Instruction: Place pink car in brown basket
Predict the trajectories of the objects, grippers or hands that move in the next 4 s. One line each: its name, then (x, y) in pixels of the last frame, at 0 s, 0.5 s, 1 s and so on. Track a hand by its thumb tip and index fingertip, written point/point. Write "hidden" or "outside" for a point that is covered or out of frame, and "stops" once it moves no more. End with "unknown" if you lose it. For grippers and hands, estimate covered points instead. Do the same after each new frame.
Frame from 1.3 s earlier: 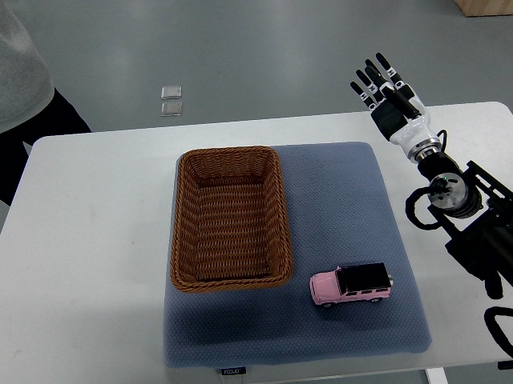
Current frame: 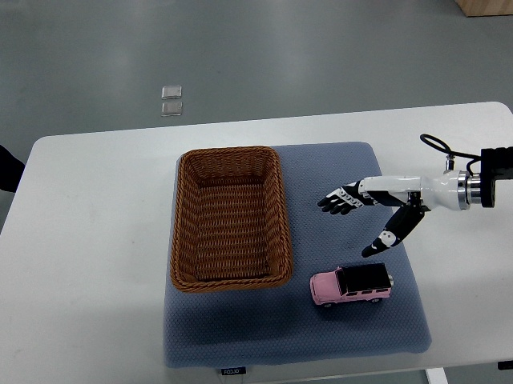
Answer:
pink toy car with black roof: (351, 285) (351, 285) (351, 284) (360, 270) (374, 246) (336, 187) (235, 201) (231, 210) (227, 218)
black and white robot hand: (363, 254)/(319, 204) (370, 299)/(324, 250) (368, 309)/(326, 260) (373, 290)/(338, 250) (381, 260)/(354, 231) (343, 201)/(316, 173) (242, 209)/(218, 183) (239, 196)/(215, 156) (238, 169)/(217, 114)

